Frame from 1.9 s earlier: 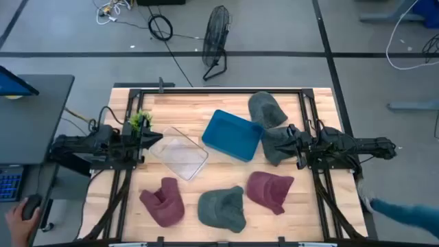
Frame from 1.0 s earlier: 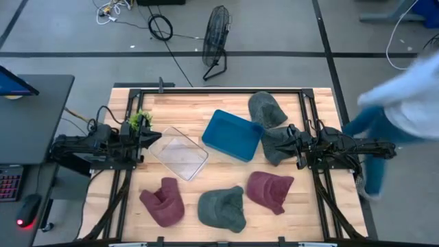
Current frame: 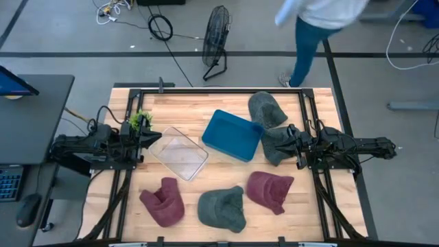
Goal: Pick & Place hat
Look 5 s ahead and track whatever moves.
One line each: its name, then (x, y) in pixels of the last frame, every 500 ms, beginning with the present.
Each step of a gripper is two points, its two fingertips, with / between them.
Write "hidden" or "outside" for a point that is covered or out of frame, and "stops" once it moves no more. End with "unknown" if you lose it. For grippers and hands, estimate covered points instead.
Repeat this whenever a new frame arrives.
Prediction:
dark green cap: (266, 110) (266, 110) (266, 110) (266, 110) (266, 110) (266, 110) (266, 110) (267, 109) (274, 98) (281, 90) (285, 96)
robot's left gripper: (162, 134)/(161, 136) (162, 134)/(161, 136) (160, 132)/(160, 134) (162, 121)/(162, 127) (166, 112)/(167, 119) stops
robot's right gripper: (275, 149)/(275, 147) (275, 148)/(275, 147) (276, 142)/(276, 140) (285, 134)/(285, 125) (277, 116)/(282, 108) (276, 109)/(281, 103) (273, 110)/(278, 104) (273, 108)/(277, 103) (283, 98)/(283, 97) (293, 88)/(293, 88) (294, 98)/(294, 98)

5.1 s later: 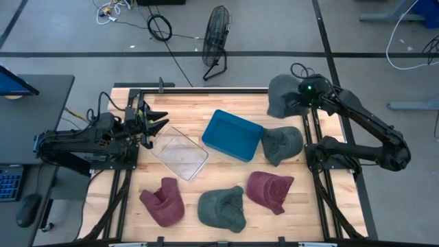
dark green cap: (286, 97) (283, 99) (283, 97) (288, 95) (282, 101) (282, 102) (277, 105) (278, 99) (280, 93) (280, 91) (282, 88)
robot's left gripper: (169, 113)/(170, 120) (169, 113)/(170, 119) (169, 113)/(170, 119) (169, 113)/(170, 119) (169, 113)/(170, 120) (185, 118)/(186, 124) (196, 122)/(197, 128) (188, 115)/(189, 122) stops
robot's right gripper: (298, 96)/(298, 96) (295, 99)/(295, 99) (296, 94)/(296, 94) (301, 93)/(301, 93) (292, 98)/(292, 98) (291, 98)/(291, 98) (286, 101)/(286, 101) (287, 91)/(287, 91) (290, 92)/(290, 92) (288, 90)/(288, 90) (297, 85)/(297, 85)

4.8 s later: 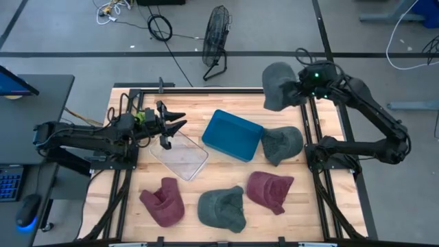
dark green cap: (282, 87) (283, 90) (274, 98) (268, 103) (268, 103) (259, 105) (234, 101) (216, 94) (209, 92) (207, 91) (204, 95)
robot's left gripper: (185, 114)/(186, 120) (185, 114)/(186, 120) (186, 114)/(186, 120) (190, 125)/(190, 131) (171, 143)/(172, 143) (181, 141)/(181, 141) (187, 128)/(189, 134) (192, 113)/(195, 121) (197, 110)/(201, 118) (193, 104)/(198, 111) (198, 108)/(201, 115)
robot's right gripper: (295, 84)/(295, 84) (296, 87)/(296, 87) (283, 97)/(283, 97) (282, 98)/(282, 98) (282, 98)/(282, 98) (274, 95)/(274, 95) (248, 100)/(248, 100) (222, 95)/(222, 95) (220, 91)/(220, 91) (222, 86)/(222, 86) (219, 88)/(219, 88)

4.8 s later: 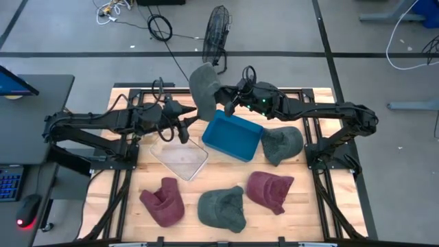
dark green cap: (206, 91) (202, 101) (198, 111) (192, 121) (187, 131) (181, 141) (181, 152) (183, 150) (188, 147) (191, 154) (191, 155)
clear plastic container: (179, 153) (179, 153) (179, 153) (180, 151) (181, 149) (182, 147) (182, 147) (182, 147) (185, 147) (189, 153) (189, 153)
robot's left gripper: (197, 109)/(201, 116) (203, 114)/(204, 118) (199, 116)/(199, 116) (176, 137)/(176, 137) (176, 144)/(176, 144) (180, 155)/(180, 155) (181, 160)/(181, 160) (181, 163)/(182, 163) (181, 160)/(185, 165) (177, 159)/(182, 165) (180, 152)/(184, 159)
robot's right gripper: (222, 86)/(222, 86) (218, 91)/(218, 90) (225, 98)/(227, 94) (247, 95)/(251, 88) (251, 94)/(254, 88) (251, 95)/(255, 90) (251, 96)/(255, 90) (254, 100)/(257, 95) (256, 102)/(256, 101) (261, 113)/(261, 113) (254, 117)/(254, 117)

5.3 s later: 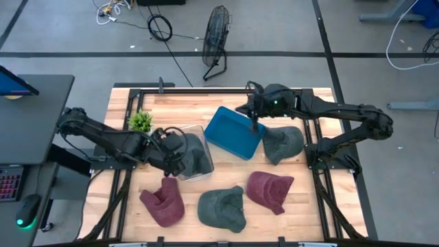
robot's left gripper: (180, 146)/(184, 154) (180, 147)/(184, 154) (180, 147)/(184, 154) (180, 147)/(184, 154) (181, 144)/(185, 151) (198, 134)/(203, 141) (215, 127)/(218, 135) (197, 145)/(198, 150) (185, 163)/(185, 163) (209, 147)/(210, 151) (184, 155)/(186, 157)
robot's right gripper: (235, 110)/(235, 110) (205, 114)/(205, 114) (196, 131)/(196, 131) (196, 129)/(196, 129) (200, 118)/(201, 115) (241, 122)/(241, 115) (242, 132)/(242, 126) (241, 136)/(241, 130) (243, 136)/(243, 130) (237, 133)/(238, 127) (250, 131)/(251, 124)

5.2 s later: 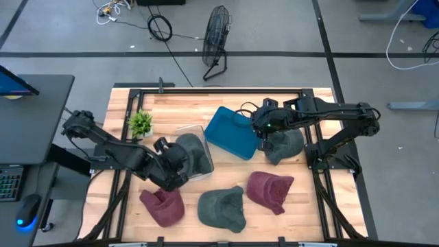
dark green cap: (282, 144) (282, 144) (282, 144) (282, 143) (282, 137) (271, 133) (224, 148) (195, 150) (213, 139) (225, 136) (228, 139)
robot's left gripper: (185, 157)/(186, 159) (180, 154)/(181, 157) (179, 153)/(181, 155) (180, 153)/(181, 155) (180, 153)/(181, 155) (181, 153)/(182, 155) (173, 142)/(173, 142) (173, 139)/(173, 139) (180, 141)/(180, 142) (207, 127)/(212, 137) (215, 129)/(219, 137)
robot's right gripper: (254, 131)/(254, 125) (276, 128)/(279, 123) (281, 132)/(285, 129) (282, 134)/(285, 131) (294, 125)/(294, 125) (273, 119)/(273, 119) (219, 142)/(219, 142) (194, 143)/(194, 143) (222, 130)/(222, 130) (224, 127)/(224, 127) (223, 134)/(223, 134)

